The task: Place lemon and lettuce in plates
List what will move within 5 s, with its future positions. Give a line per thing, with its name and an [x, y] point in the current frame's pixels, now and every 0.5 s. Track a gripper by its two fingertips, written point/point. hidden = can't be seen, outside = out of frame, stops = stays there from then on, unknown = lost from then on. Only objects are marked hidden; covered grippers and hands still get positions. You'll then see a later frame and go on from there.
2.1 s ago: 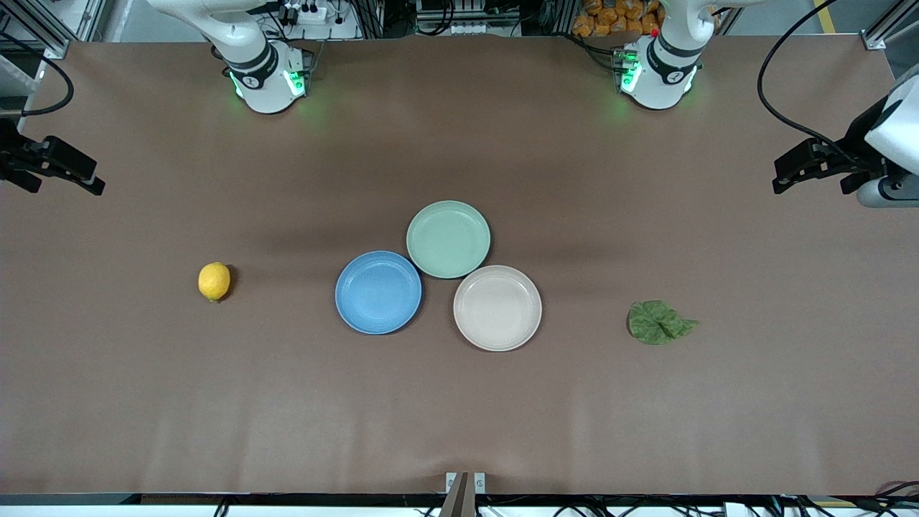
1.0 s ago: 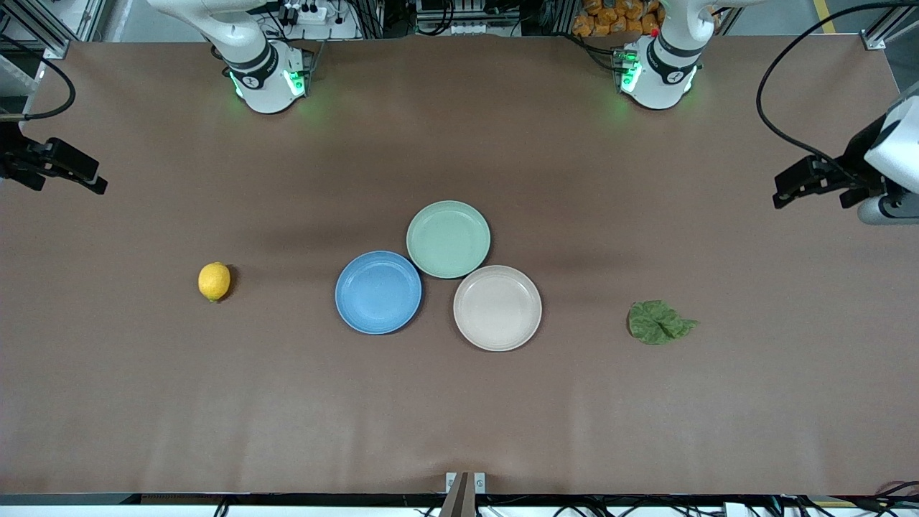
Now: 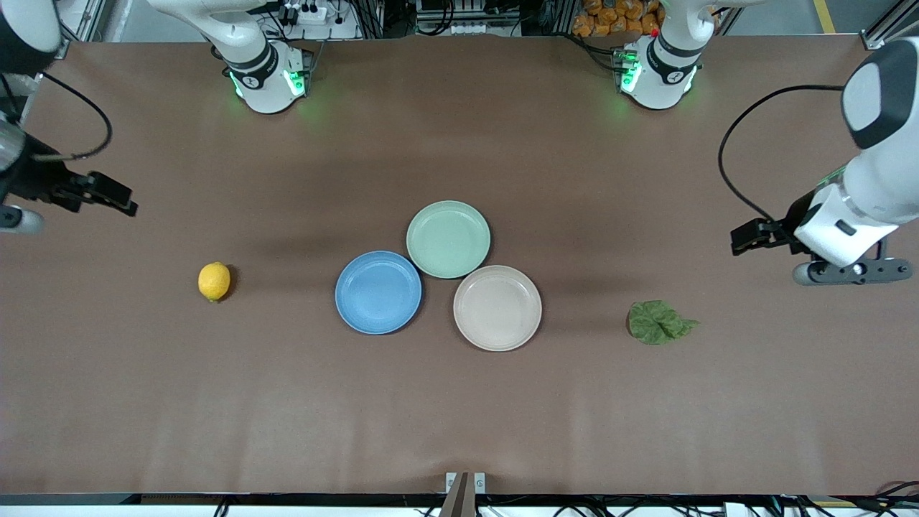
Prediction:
yellow lemon: [214, 281] [214, 281] [214, 281] [214, 281] [214, 281] [215, 282] [216, 283] [223, 284] [277, 283] [329, 288] [367, 293]
green lettuce leaf: [659, 322] [659, 322] [659, 322] [659, 322] [659, 322] [659, 322] [658, 322] [658, 321] [660, 325] [641, 323] [607, 315]
robot's left gripper: [735, 251]/[788, 249] [706, 272]/[752, 267] [684, 300]/[726, 290] [665, 318]/[703, 306] [645, 323]/[681, 311] [641, 326]/[676, 314] [639, 328]/[673, 316] [644, 330]/[661, 324] [656, 330]/[658, 329] [660, 335]/[661, 335] [601, 319]/[603, 318]
robot's right gripper: [81, 207]/[133, 210] [132, 227]/[177, 231] [166, 247]/[207, 251] [181, 266]/[219, 270] [192, 272]/[228, 278] [199, 276]/[233, 283] [209, 279]/[232, 285] [212, 279]/[235, 285] [271, 279]/[293, 287] [335, 284]/[358, 290] [362, 288]/[384, 294]

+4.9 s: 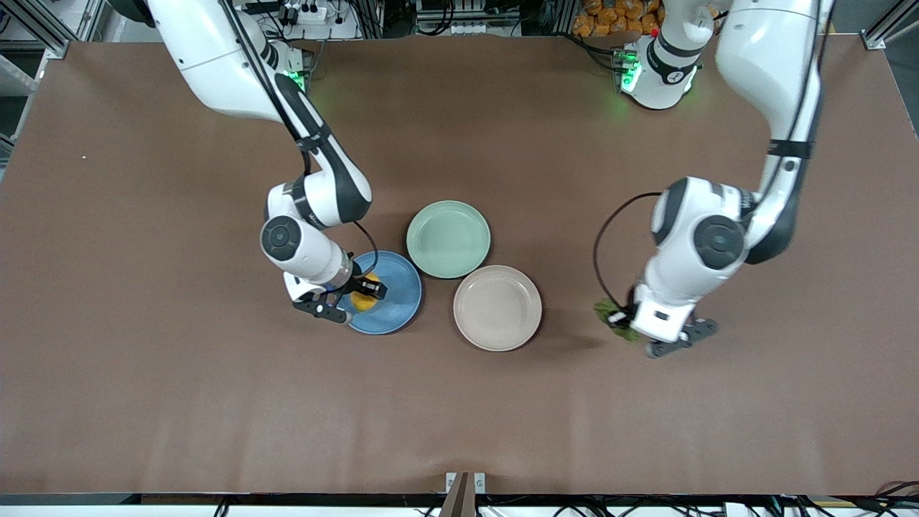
green lettuce leaf: [623, 320] [556, 300] [499, 291] [493, 304] stops
robot's left gripper: [622, 325]/[623, 324] [557, 305]/[558, 304] [497, 293]/[503, 291] [493, 306]/[524, 290] [564, 328]/[601, 308] [644, 333]/[682, 314] [664, 281]/[705, 269] [669, 232]/[709, 221] [701, 239]/[746, 228] [749, 220]/[805, 218] [771, 179]/[833, 179]
robot's right gripper: [357, 288]/[380, 295] [364, 287]/[389, 294] [347, 281]/[382, 292] [271, 279]/[309, 286] [197, 279]/[239, 284] [139, 269]/[185, 274] [99, 233]/[148, 239] [60, 198]/[113, 203] [33, 171]/[90, 176] [27, 160]/[86, 165] [18, 153]/[78, 156]

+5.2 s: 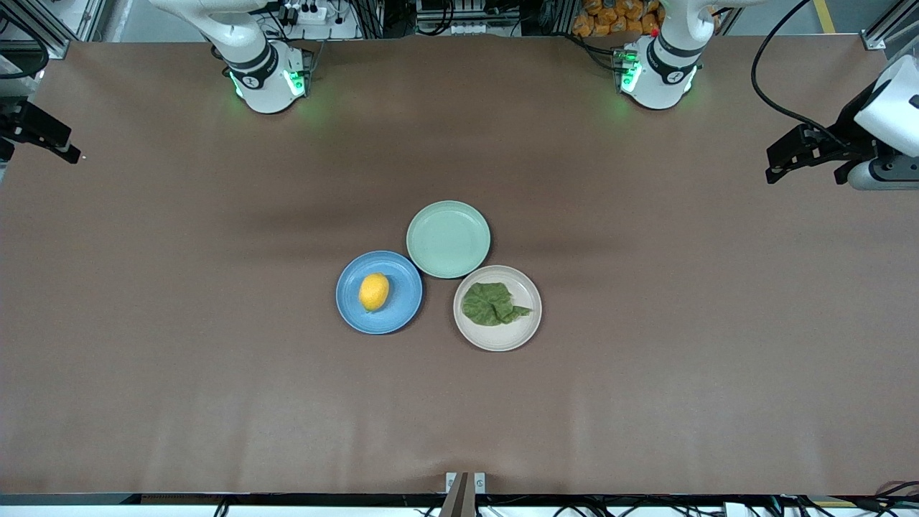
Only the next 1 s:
robot's right gripper: [15, 155]/[76, 158] [21, 167]/[82, 169] [19, 176]/[80, 178]

